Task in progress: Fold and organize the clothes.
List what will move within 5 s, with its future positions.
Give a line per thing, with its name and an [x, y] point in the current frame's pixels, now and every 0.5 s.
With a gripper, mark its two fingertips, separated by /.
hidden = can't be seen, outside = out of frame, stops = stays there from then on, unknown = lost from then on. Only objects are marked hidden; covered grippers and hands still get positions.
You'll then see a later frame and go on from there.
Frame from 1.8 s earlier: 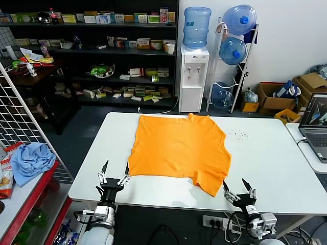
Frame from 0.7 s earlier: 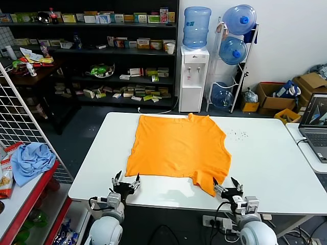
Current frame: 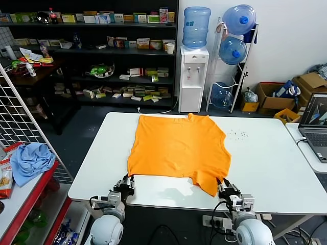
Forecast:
orange T-shirt: [181, 150] [182, 153] [183, 156] [183, 159] [182, 152] [183, 150] [183, 150] [183, 150] [184, 151] [188, 153] [191, 156]
robot's left gripper: [127, 174]/[133, 174] [129, 173]/[130, 173] [125, 173]/[126, 173] [124, 177]/[126, 177] [126, 164]/[127, 164] [130, 153]/[131, 153] [126, 154]/[135, 156] [123, 162]/[140, 164] [127, 167]/[134, 168] [130, 171]/[131, 171] [133, 168]/[140, 168]
robot's right gripper: [223, 179]/[218, 179] [223, 181]/[221, 181] [232, 187]/[231, 187] [234, 186]/[233, 186] [235, 161]/[233, 161] [227, 151]/[225, 151] [237, 157]/[224, 159] [241, 168]/[227, 170] [236, 175]/[232, 175] [240, 183]/[239, 184] [240, 186]/[238, 186]

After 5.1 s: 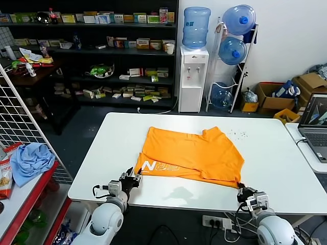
orange T-shirt: [192, 157] [189, 160] [186, 164] [186, 169] [186, 168] [186, 169] [186, 169] [186, 169] [186, 169] [184, 169] [182, 172]
robot's left gripper: [132, 168]/[142, 169] [133, 174]/[137, 174] [129, 180]/[130, 180] [125, 189]/[130, 189] [118, 168]/[136, 172] [117, 156]/[136, 160] [124, 145]/[142, 147] [131, 138]/[146, 140] [130, 142]/[146, 144] [133, 145]/[140, 145] [134, 146]/[135, 146]
robot's right gripper: [239, 186]/[238, 186] [238, 185]/[237, 186] [240, 189]/[238, 189] [246, 189]/[239, 191] [252, 167]/[233, 171] [252, 149]/[233, 151] [240, 140]/[223, 141] [232, 139]/[217, 140] [228, 142]/[214, 143] [219, 144]/[213, 144] [217, 142]/[216, 142]

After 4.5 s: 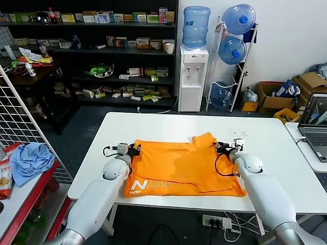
orange T-shirt: [184, 169] [182, 172] [180, 174] [179, 178] [181, 179] [181, 179] [182, 179] [175, 178] [145, 174] [141, 173] [152, 173]
robot's left gripper: [133, 145]/[140, 145] [134, 146]/[135, 146] [129, 145]/[130, 145] [128, 164]/[129, 165] [119, 170]/[129, 172] [117, 178]/[134, 179] [127, 181]/[135, 181] [126, 177]/[128, 177] [89, 163]/[91, 163] [104, 156]/[105, 156] [146, 166]/[148, 166]
robot's right gripper: [219, 144]/[213, 144] [217, 142]/[216, 142] [225, 146]/[224, 146] [231, 172]/[229, 173] [235, 180]/[225, 182] [239, 183]/[220, 188] [238, 183]/[220, 187] [236, 180]/[218, 184] [236, 177]/[216, 181] [240, 169]/[221, 172] [243, 168]/[223, 171]

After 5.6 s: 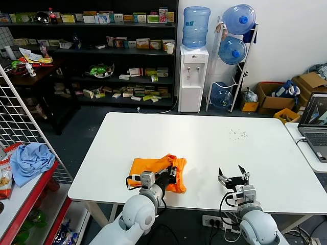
orange T-shirt: [158, 174] [157, 175] [157, 175] [157, 175] [158, 175] [151, 173] [123, 168] [84, 159] [64, 152] [71, 153] [95, 157]
robot's left gripper: [173, 165]/[176, 165] [173, 170]/[187, 172] [142, 163]/[159, 166] [127, 167]/[143, 168] [130, 170]/[141, 171] [132, 169]/[133, 170] [104, 162]/[105, 162] [59, 147]/[60, 147] [42, 134]/[44, 135] [58, 136]/[60, 137] [100, 147]/[102, 148]
robot's right gripper: [240, 167]/[220, 169] [238, 167]/[219, 169] [239, 167]/[220, 169] [241, 167]/[221, 170] [241, 165]/[221, 168] [239, 164]/[219, 167] [235, 162]/[216, 165] [234, 162]/[215, 165] [234, 164]/[215, 166] [235, 165]/[216, 168] [240, 166]/[220, 169]

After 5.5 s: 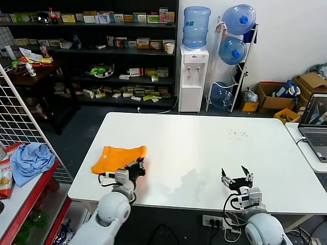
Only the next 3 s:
orange T-shirt: [120, 161] [152, 162] [171, 164] stops
robot's left gripper: [138, 156]/[140, 156] [174, 154]/[175, 154] [187, 149]/[198, 149] [143, 152]/[162, 155] [120, 156]/[139, 161] [113, 156]/[132, 161] [112, 156]/[131, 162]
robot's right gripper: [243, 167]/[223, 170] [246, 168]/[225, 170] [247, 167]/[227, 169] [246, 165]/[225, 167] [243, 162]/[223, 164] stops

